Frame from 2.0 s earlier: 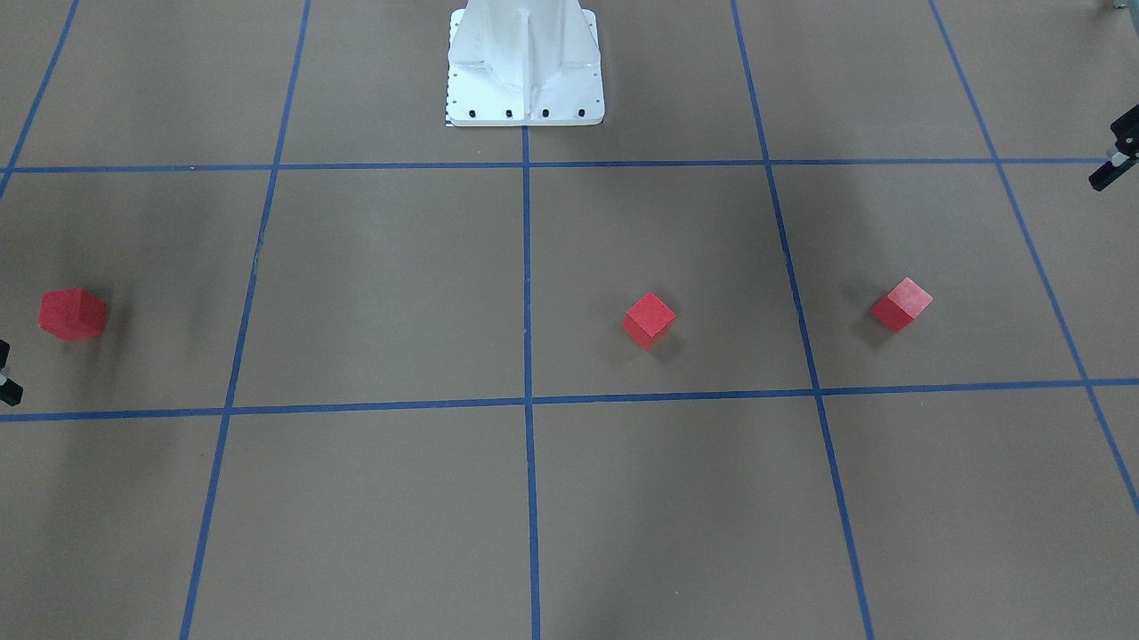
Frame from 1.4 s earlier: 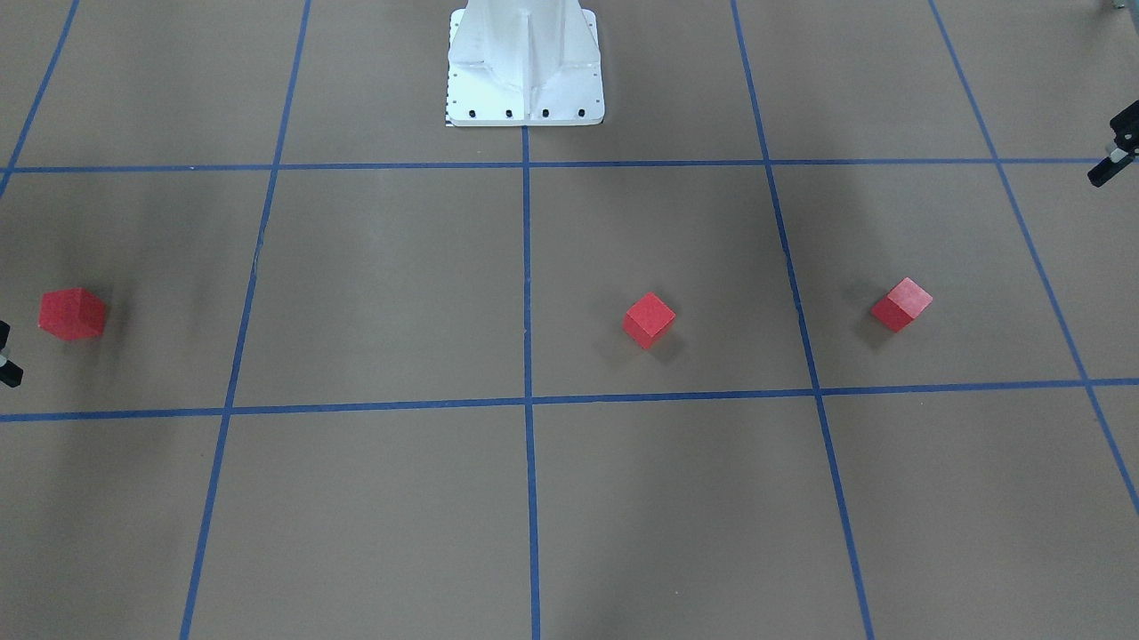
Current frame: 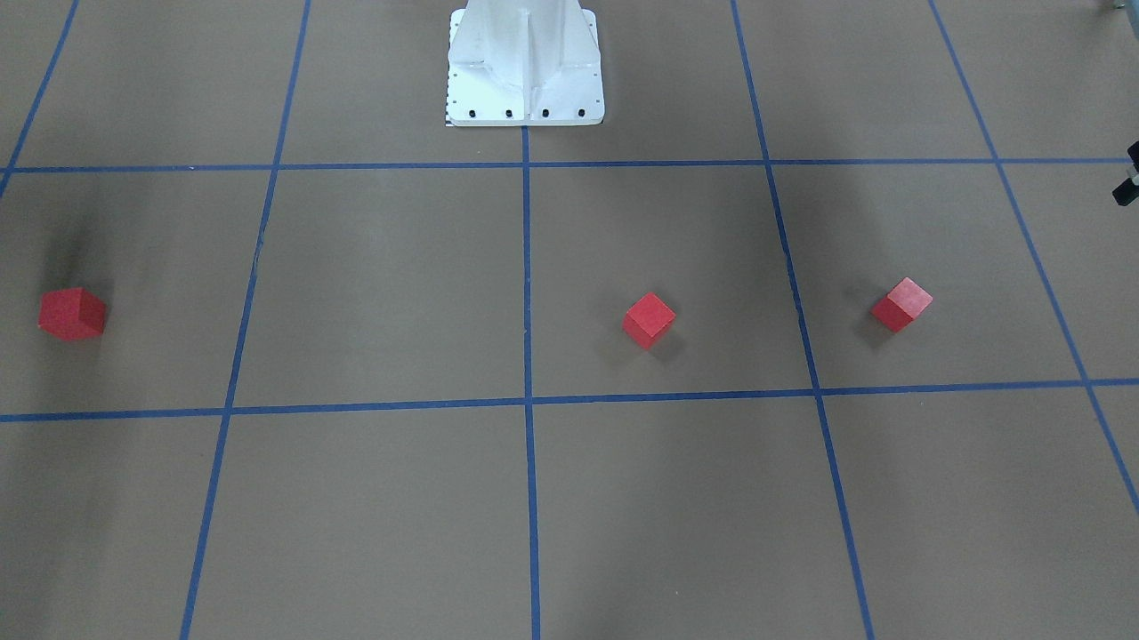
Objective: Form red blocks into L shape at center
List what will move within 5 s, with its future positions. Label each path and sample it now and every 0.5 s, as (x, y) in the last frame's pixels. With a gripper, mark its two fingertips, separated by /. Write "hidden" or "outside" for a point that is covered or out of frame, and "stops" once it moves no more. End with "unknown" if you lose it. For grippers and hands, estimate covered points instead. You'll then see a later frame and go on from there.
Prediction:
red block: (73, 315) (73, 315) (73, 315) (73, 315) (73, 315) (73, 315) (73, 315) (145, 313) (243, 311) (340, 308) (407, 297)
robot's left gripper: outside/(1119, 202) outside/(1122, 212) outside/(1119, 218) outside/(1118, 217) outside/(1116, 215) outside/(1116, 215) outside/(1115, 214) outside/(1115, 213) outside/(1114, 210) outside/(1106, 210) outside/(1098, 213)
robot's right gripper: outside outside outside (39, 284)/outside (72, 291)/(1, 309) (97, 304)/(28, 320) (98, 308)/(31, 322) (91, 312)/(52, 321) (175, 324)/(136, 332) (387, 304)/(349, 309) (516, 280)/(479, 282)

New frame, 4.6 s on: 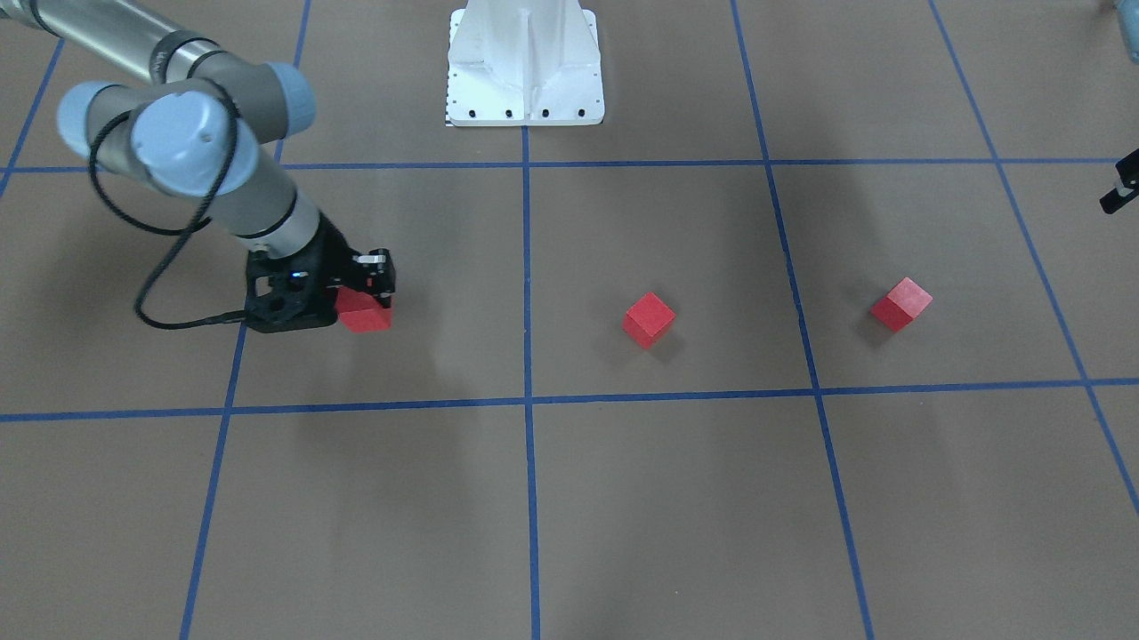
red block: (365, 308) (421, 294) (477, 280) (532, 267) stops
robot's left gripper: outside/(1104, 211) outside/(1098, 213) outside/(1097, 213) outside/(1097, 213) outside/(1097, 212) outside/(1097, 212) (1137, 225)/(1076, 216) (950, 230)/(899, 241) (766, 223)/(721, 251) (686, 246)/(644, 282) (677, 272)/(633, 307)
robot's right gripper: (429, 296)/(391, 300) (531, 279)/(495, 281) (551, 273)/(517, 273) (550, 269)/(515, 269) (544, 271)/(509, 270) (550, 268)/(499, 267) (552, 265)/(492, 265) (467, 274)/(403, 273) (383, 281)/(317, 279) (368, 276)/(302, 275) (366, 273)/(300, 272)

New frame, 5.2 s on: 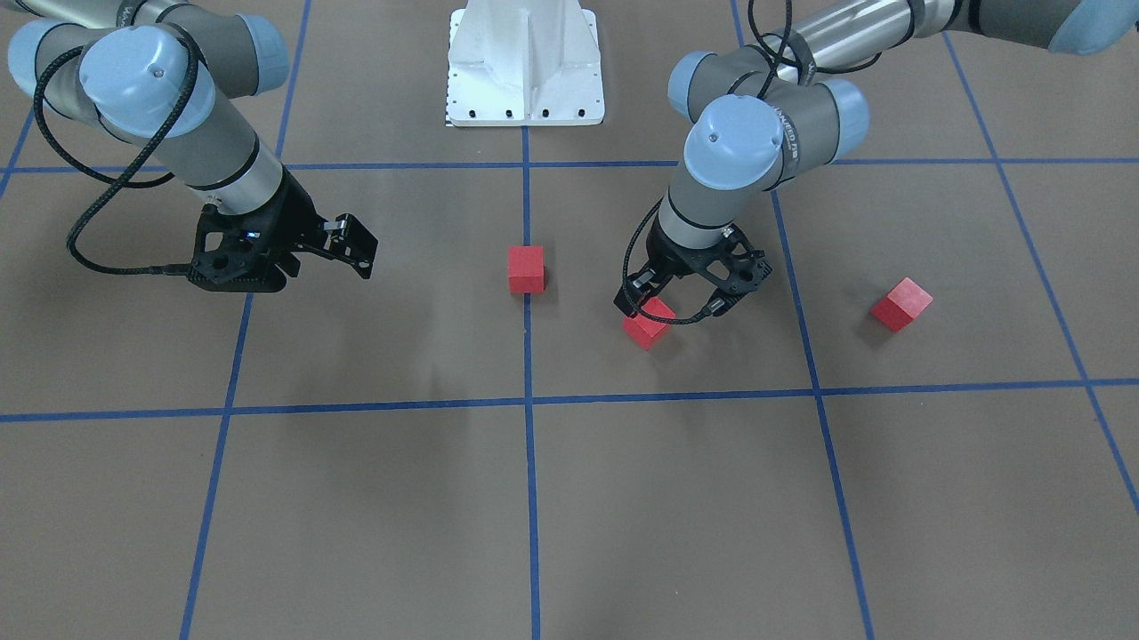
red block: (650, 320) (650, 321) (650, 322) (649, 324) (606, 330) (571, 330) (551, 319) (532, 308) (524, 301) stops
robot's left gripper: (674, 277)/(630, 313) (674, 299)/(629, 334) (673, 309)/(629, 344) (661, 318)/(631, 341) (617, 323)/(585, 336) (579, 342)/(543, 345) (554, 331)/(518, 331) (543, 316)/(508, 315) stops

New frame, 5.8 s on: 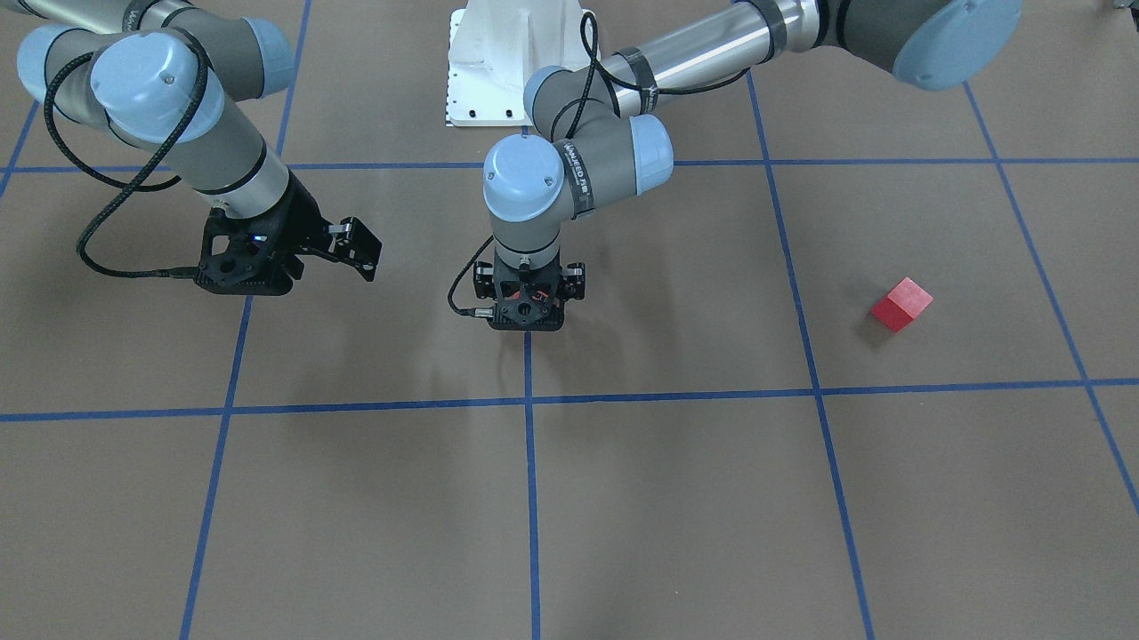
robot's left gripper: (556, 307)/(503, 306) (556, 300)/(494, 299) (597, 281)/(531, 278) (771, 267)/(706, 262) (886, 236)/(825, 242) (905, 236)/(858, 260) (915, 255)/(874, 284) (914, 274)/(873, 304) (915, 293)/(875, 324) (928, 301)/(892, 329) (923, 310)/(898, 329)
robot's right gripper: (369, 276)/(303, 275) (369, 276)/(303, 276) (366, 278)/(300, 277) (362, 280)/(296, 278) (348, 287)/(281, 283) stops

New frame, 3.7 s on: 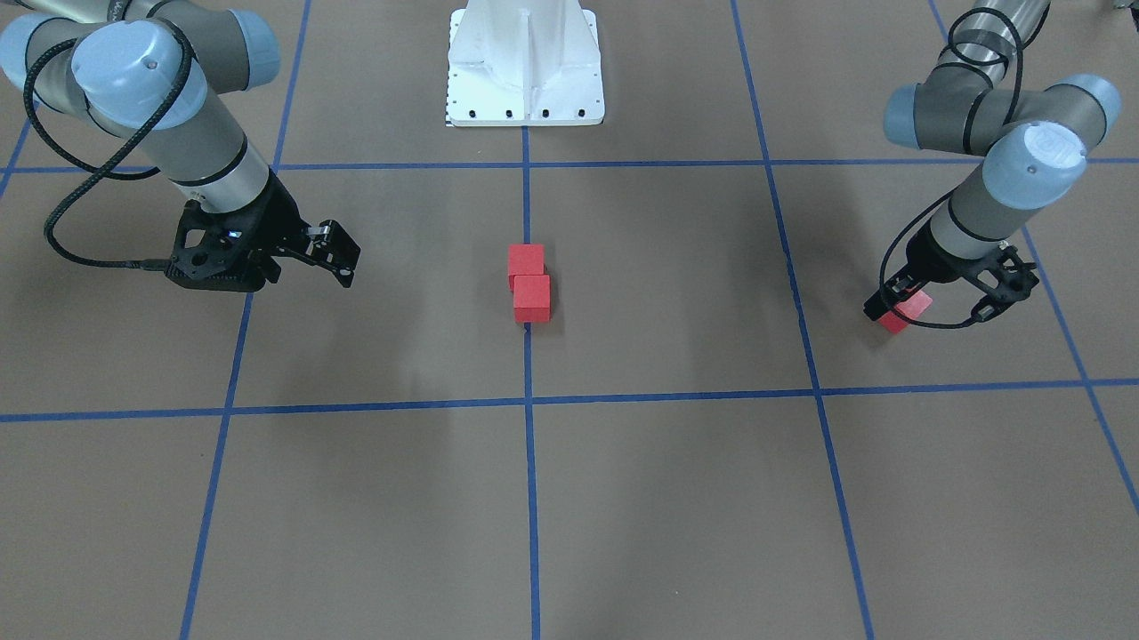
red block: (900, 304) (899, 306) (898, 308) (879, 305) (815, 292) (751, 278) (679, 284) (626, 297) (597, 300) (583, 300) (572, 300)
robot's left gripper: (911, 285)/(870, 316) (919, 295)/(879, 325) (930, 304)/(894, 330) (922, 310)/(898, 329) (910, 293)/(886, 313) (798, 263)/(777, 287) (699, 280)/(685, 311) (629, 284)/(625, 318) (602, 285)/(602, 319) (589, 281)/(590, 315) (586, 283)/(586, 317)

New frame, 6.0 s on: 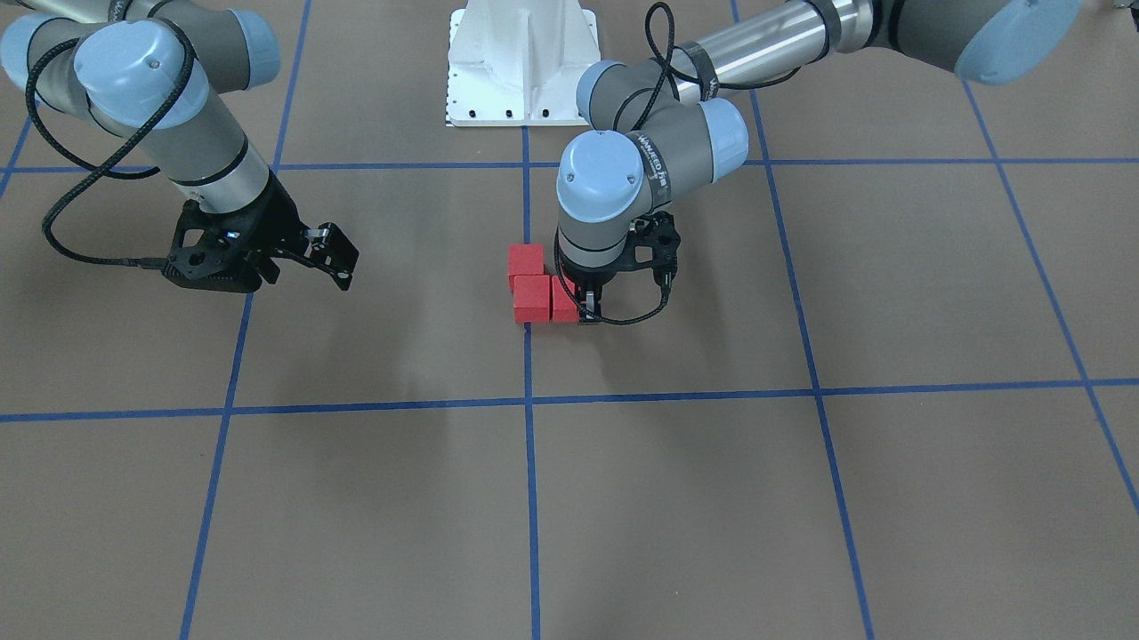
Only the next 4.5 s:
robot's left gripper: (583, 283)/(584, 316) (579, 280)/(580, 314) (577, 279)/(577, 313) (578, 265)/(578, 322) (579, 264)/(578, 321) (593, 261)/(593, 317) (593, 253)/(592, 308) (591, 243)/(590, 298) (588, 234)/(586, 289) (587, 232)/(585, 287)

